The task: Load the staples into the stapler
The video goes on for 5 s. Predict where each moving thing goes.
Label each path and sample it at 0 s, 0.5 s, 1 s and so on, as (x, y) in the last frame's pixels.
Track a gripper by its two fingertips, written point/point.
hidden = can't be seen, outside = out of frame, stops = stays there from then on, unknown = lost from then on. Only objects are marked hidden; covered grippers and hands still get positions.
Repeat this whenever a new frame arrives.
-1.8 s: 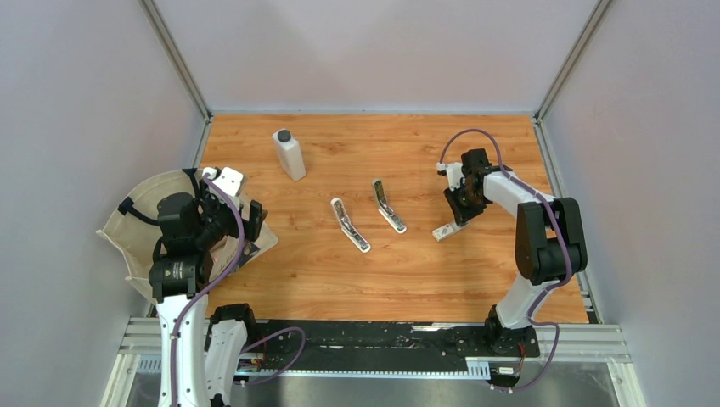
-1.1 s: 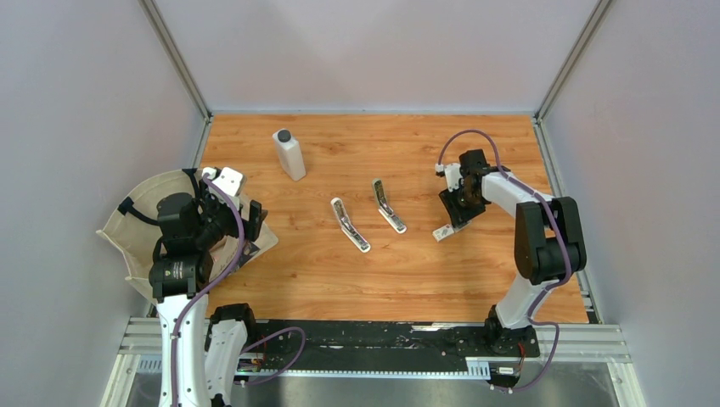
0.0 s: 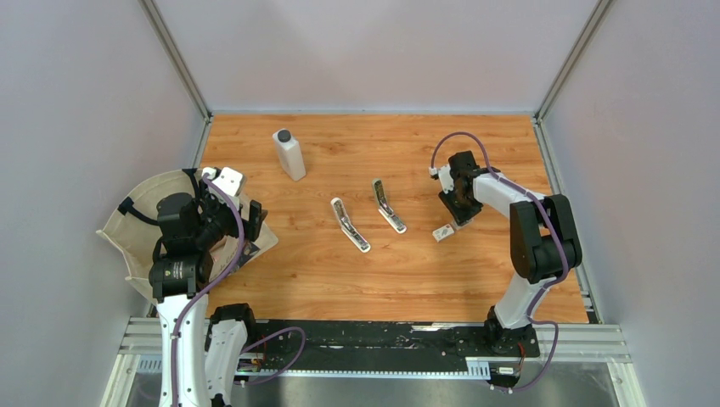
silver staple strip: hidden (462, 220) (462, 220) (462, 220) (462, 220) (462, 219) hidden hidden hidden (411, 202) (411, 202)
robot's right gripper: (460, 223)/(466, 219) (462, 217)/(465, 216) (459, 220)/(466, 216) (458, 222)/(464, 218) (460, 221)/(464, 219) (462, 216)/(465, 214) (439, 205)/(443, 203) (400, 200)/(404, 197) (399, 200)/(403, 198) (412, 196)/(421, 192) (407, 200)/(416, 197)

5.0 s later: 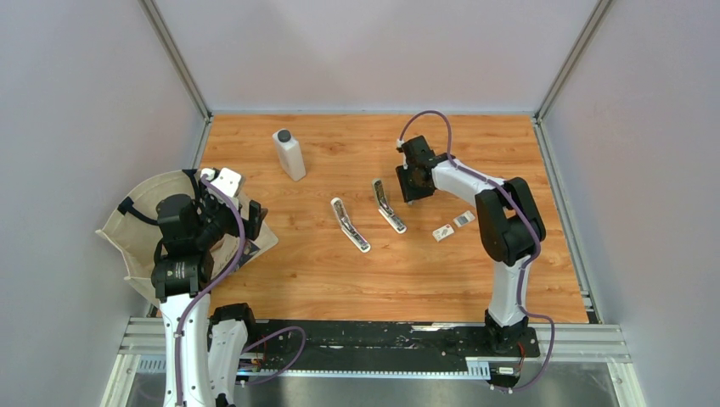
silver staple strip: (411, 202) (411, 202) (411, 202) (411, 202) hidden hidden hidden (397, 220) stops
robot's right gripper: (407, 200)/(416, 198) (406, 200)/(414, 198) (408, 200)/(413, 198) (409, 200)/(411, 199) (406, 198)/(408, 197) (409, 196)/(411, 195) (396, 206)/(398, 205) (391, 212)/(393, 210) (394, 215)/(396, 214) stops

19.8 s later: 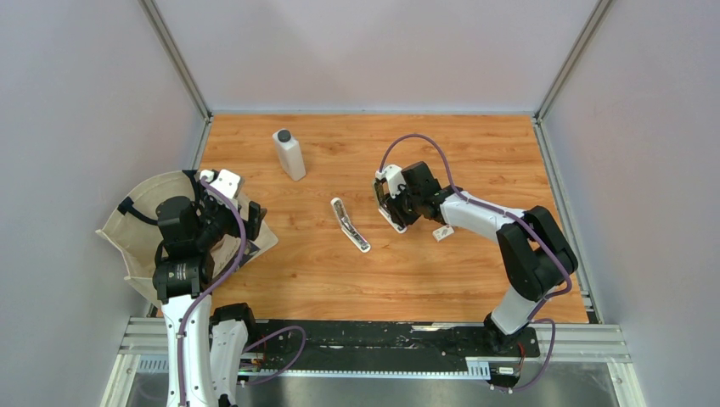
robot's right gripper: (393, 220)/(398, 215) (412, 200)/(418, 194) (466, 205)/(471, 202) (461, 221)/(467, 219) (459, 221)/(465, 218) (462, 220)/(465, 218) (462, 212)/(465, 210) stops

